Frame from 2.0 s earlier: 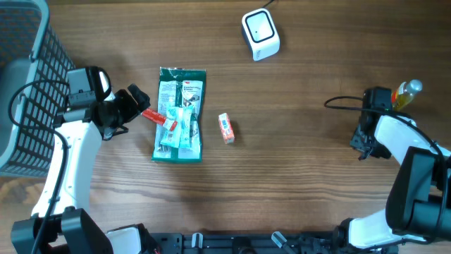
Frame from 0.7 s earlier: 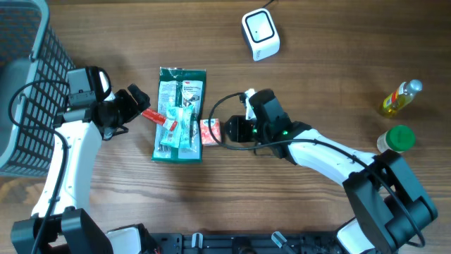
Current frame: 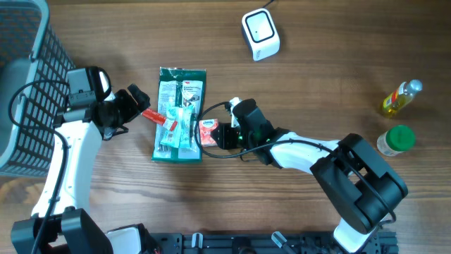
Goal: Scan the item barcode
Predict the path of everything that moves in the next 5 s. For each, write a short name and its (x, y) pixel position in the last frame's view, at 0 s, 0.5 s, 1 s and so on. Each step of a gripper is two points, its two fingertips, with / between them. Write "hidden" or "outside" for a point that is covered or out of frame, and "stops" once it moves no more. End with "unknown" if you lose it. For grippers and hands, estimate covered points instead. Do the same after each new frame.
small red tissue pack: (209, 133) (214, 131) (245, 117) (258, 117) (268, 133) (269, 139) (270, 138) (275, 114) (287, 54) hidden hidden
robot's right gripper: (212, 134)/(219, 133) (216, 132)/(217, 132) (253, 116)/(253, 117) (268, 111)/(268, 111) (280, 133)/(280, 133) (280, 136)/(280, 136) (277, 124)/(277, 124) (295, 114)/(296, 114) (304, 42)/(305, 42) (266, 37)/(267, 36) (263, 19)/(263, 18)

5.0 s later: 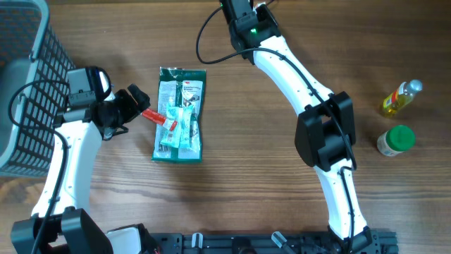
small red tissue pack: hidden hidden hidden (326, 108) (328, 111) (328, 111) (328, 111) (343, 113) (344, 112) stops
robot's right gripper: (263, 19)/(263, 18) (263, 26)/(263, 25) (322, 31)/(323, 30) (330, 100)/(331, 100) (319, 104)/(336, 104) (288, 95)/(317, 99) (305, 105)/(306, 105) (338, 112)/(340, 112) (326, 113)/(326, 113) (334, 109)/(335, 109) (325, 111)/(328, 111)

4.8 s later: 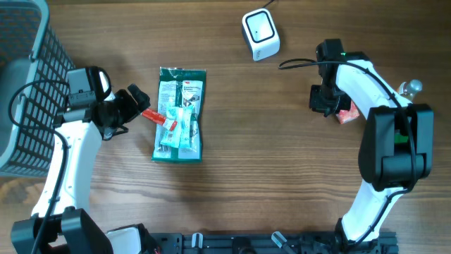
light teal wipes packet: (178, 127) (178, 127) (178, 127) (177, 127) (175, 127) (177, 128) (216, 125) (245, 126) (249, 127) stops
green glove package: (179, 115) (179, 115) (179, 115) (179, 115) (179, 115) (179, 115) (185, 115) stops
robot's right gripper: (325, 111)/(327, 111) (336, 112)/(340, 112) (250, 113)/(273, 119) (185, 129)/(196, 130) (178, 129)/(187, 128) (183, 128)/(186, 128) (217, 112)/(218, 112) (240, 118)/(262, 123) (244, 128)/(244, 128) (236, 139)/(237, 139) (256, 104)/(256, 104)

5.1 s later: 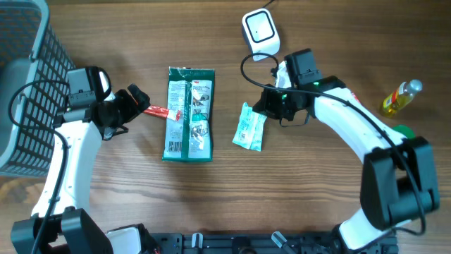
robot's right gripper: (254, 110)/(254, 110) (257, 119)/(257, 119) (254, 100)/(254, 100) (253, 113)/(254, 113) (261, 144)/(261, 144) (240, 157)/(241, 157) (242, 140)/(242, 140) (248, 146)/(248, 146) (246, 125)/(246, 125) (248, 120)/(248, 120) (267, 117)/(267, 117)

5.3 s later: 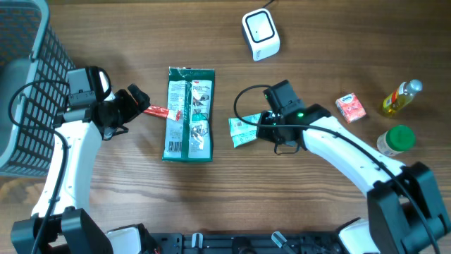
light teal wipes packet: (250, 129) (249, 128) (250, 128) (249, 128) (246, 129) (253, 121) (258, 121) (265, 138) (269, 116) (268, 67) (267, 27)
robot's right gripper: (264, 132)/(264, 132) (257, 139)/(260, 139) (268, 118)/(279, 120) (262, 125)/(269, 127) (253, 124)/(265, 126) (265, 123)/(266, 123) (272, 122)/(272, 122) (280, 134)/(281, 134) (305, 99)/(306, 99) (288, 50)/(289, 50) (269, 23)/(270, 23)

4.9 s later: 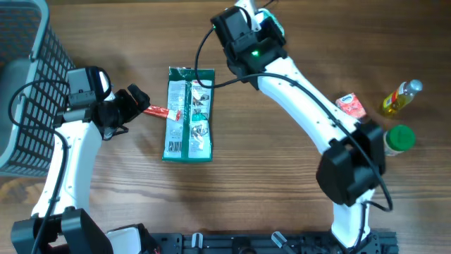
light teal wipes packet: (268, 27) (265, 30) (263, 32) (261, 35) hidden (314, 142) (327, 157) (327, 157) (328, 157) (331, 157) (347, 154)
robot's right gripper: (273, 27)/(273, 27) (269, 9)/(270, 9) (263, 25)/(263, 25) (253, 43)/(254, 42) (299, 44)/(300, 44) (318, 131)/(319, 130) (305, 121)/(330, 119) (277, 119)/(280, 120) (288, 157)/(290, 157) (305, 164)/(310, 165) (299, 134)/(310, 137)

